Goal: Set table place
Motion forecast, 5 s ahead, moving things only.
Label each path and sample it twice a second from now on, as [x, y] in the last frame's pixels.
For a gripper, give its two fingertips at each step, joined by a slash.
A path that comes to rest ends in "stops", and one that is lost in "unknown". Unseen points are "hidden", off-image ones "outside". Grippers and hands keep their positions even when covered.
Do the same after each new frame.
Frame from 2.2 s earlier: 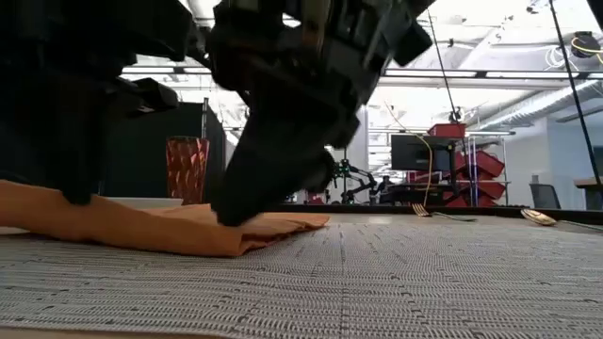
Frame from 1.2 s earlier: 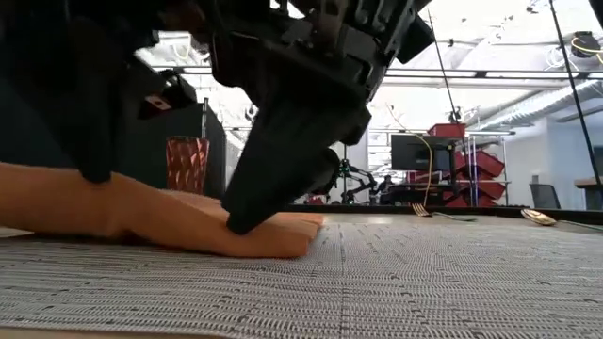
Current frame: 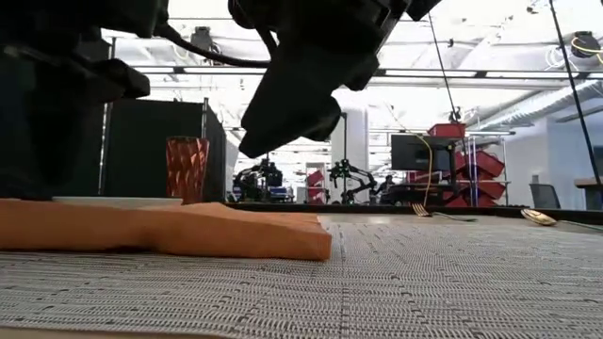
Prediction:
orange cloth napkin: [160, 231] [160, 231] [160, 231] [162, 232] [163, 231] [168, 229] [172, 228] [174, 229] [169, 221] [181, 203] [205, 188]
gray woven placemat: [316, 278] [316, 278] [316, 278] [316, 278] [317, 276] [321, 273] [325, 270] [327, 266] stops
left gripper: [24, 209]/[40, 202] [5, 212]/[26, 205] [8, 217]/[28, 207] [5, 221]/[23, 211] [8, 222]/[28, 211] [4, 228]/[34, 211] [3, 232]/[40, 212] [17, 235]/[41, 217] [21, 211]/[36, 198] [55, 179]/[64, 169] [106, 161]/[111, 152]
right gripper: [250, 156]/[244, 126] [252, 169]/[245, 143] [262, 202]/[252, 184] [266, 199]/[254, 188] [238, 193]/[216, 179] [239, 222]/[230, 197] [240, 243]/[241, 212] [242, 236]/[243, 215] [251, 225]/[252, 211] [266, 187]/[265, 177] [280, 153]/[281, 145]

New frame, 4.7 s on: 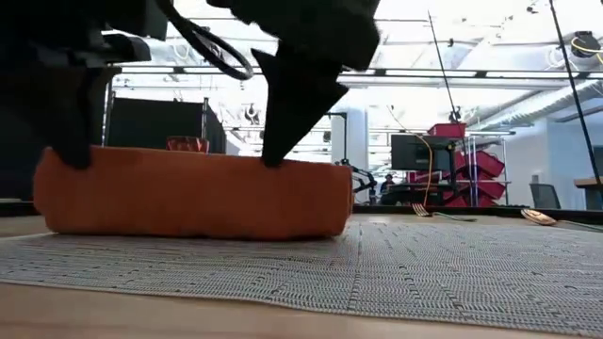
orange cloth napkin: [191, 194] [215, 185] [219, 182] [223, 180] [222, 192] [219, 209] [219, 209] [219, 209] [221, 209] [227, 209] [231, 209]
left gripper: [78, 168]/[85, 158] [124, 156]/[129, 148] [141, 148]/[146, 141] [158, 139]/[164, 134] [169, 143]/[177, 137] [167, 157]/[180, 148] [124, 182]/[145, 167] [75, 205]/[111, 193] [66, 224]/[103, 206] [83, 234]/[114, 210] [89, 235]/[119, 211]
right gripper: [271, 166]/[270, 156] [286, 144]/[287, 137] [287, 138]/[289, 132] [287, 132]/[291, 126] [289, 130]/[293, 123] [298, 129]/[302, 121] [342, 135]/[349, 125] [435, 183]/[440, 167] [497, 175]/[501, 154] [533, 129]/[540, 118] [601, 174]/[601, 163]

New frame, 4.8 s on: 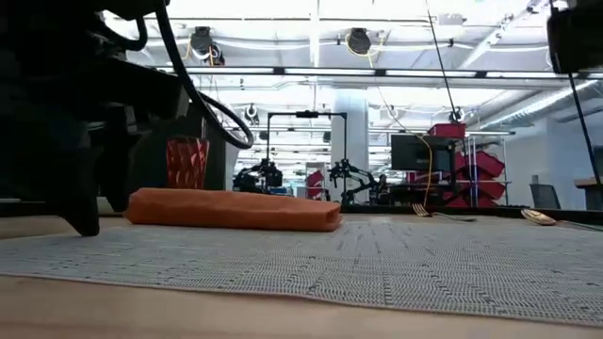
orange cloth napkin: [232, 209] [229, 209] [214, 209] [193, 208] stops
gray woven placemat: [339, 262] [331, 263] [319, 259] [306, 252] [301, 248] stops
left gripper: [90, 234]/[120, 211] [86, 236]/[118, 212] [80, 237]/[115, 211] [63, 239]/[102, 211] [78, 183]/[117, 161] [108, 142]/[138, 124] [146, 151]/[161, 136] [177, 157]/[185, 149] [187, 158]/[192, 152] stops
right gripper: [601, 151]/[601, 141] [601, 208]/[601, 195] [598, 239]/[596, 224] [569, 241]/[566, 227] [528, 203]/[527, 192] [483, 134]/[482, 123] [452, 97]/[450, 68] [442, 90]/[442, 58] [439, 86]/[439, 56] [437, 86]/[439, 56] [435, 83]/[438, 55]

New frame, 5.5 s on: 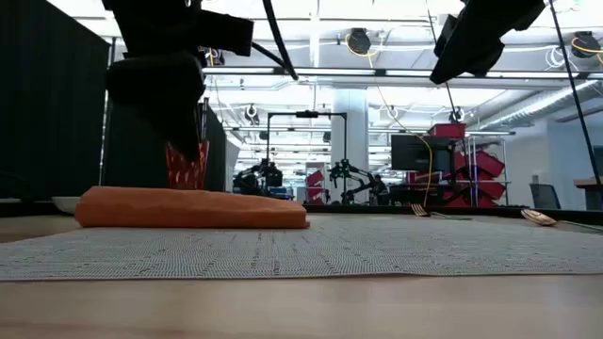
left gripper: [193, 161]/[198, 156] [234, 153]/[239, 150] [256, 144]/[269, 139] [277, 135]/[299, 128] [287, 131]/[313, 123] [247, 150]/[266, 144] [207, 169]/[219, 166] [170, 199]/[181, 183] [176, 225]/[182, 205] [181, 225]/[187, 209] [186, 225]/[191, 212]
right gripper: [435, 83]/[438, 55] [436, 83]/[439, 64] [428, 75]/[430, 55] [421, 67]/[421, 45] [414, 63]/[414, 39] [412, 69]/[416, 43] [410, 75]/[417, 47] [417, 134]/[422, 94] [394, 108]/[407, 80] [391, 123]/[398, 97] [389, 138]/[390, 114]

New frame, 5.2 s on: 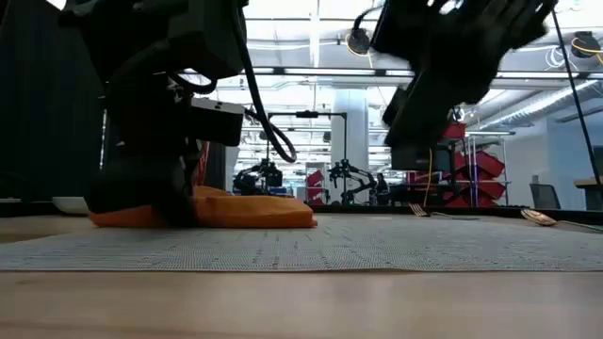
orange cloth napkin: [202, 210] [202, 210] [202, 210] [205, 210] [208, 210] [212, 210] [213, 210] [213, 210] [215, 209] [224, 206] [203, 186]
left gripper: [188, 225]/[193, 214] [188, 225]/[193, 214] [188, 225]/[193, 214] [191, 225]/[196, 214] [194, 225]/[199, 214] [197, 225]/[202, 214] [198, 225]/[203, 214] [197, 225]/[202, 214] [198, 225]/[203, 214] [210, 219]/[215, 210] [204, 185]/[209, 176]
right gripper: [388, 144]/[386, 121] [350, 171]/[347, 153] [313, 198]/[308, 186] [308, 203]/[303, 193] [311, 203]/[306, 192] [315, 203]/[308, 191] [317, 205]/[310, 192] [313, 206]/[302, 190] [303, 203]/[289, 188] [301, 202]/[297, 195] [278, 174]/[273, 169]

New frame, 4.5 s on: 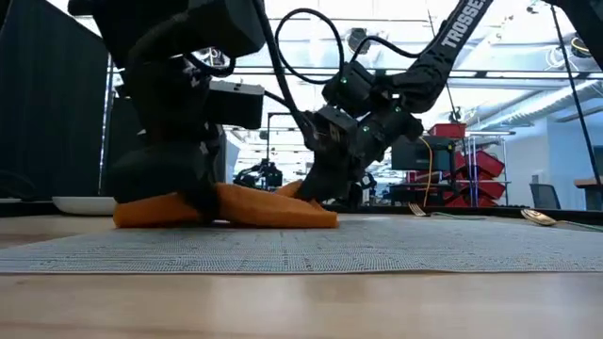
orange cloth napkin: [224, 206] [203, 186] [187, 168] [196, 172] [205, 176] [207, 176] [222, 186] [224, 199] [220, 201] [216, 204] [214, 209]
left gripper: [210, 219]/[215, 210] [204, 185]/[209, 176] [209, 158]/[214, 151] [223, 161]/[228, 153] [236, 164]/[241, 155] [235, 166]/[240, 158] [256, 170]/[256, 163] [261, 182]/[250, 175] [231, 199]/[212, 186] [212, 204]/[189, 189] [210, 194]/[190, 181]
right gripper: [301, 202]/[297, 195] [278, 174]/[273, 169] [277, 154]/[274, 148] [275, 154]/[271, 147] [272, 154]/[269, 147] [267, 157]/[263, 149] [274, 169]/[269, 160] [269, 174]/[264, 167] [264, 180]/[259, 174] [266, 170]/[261, 165] [278, 137]/[272, 129]

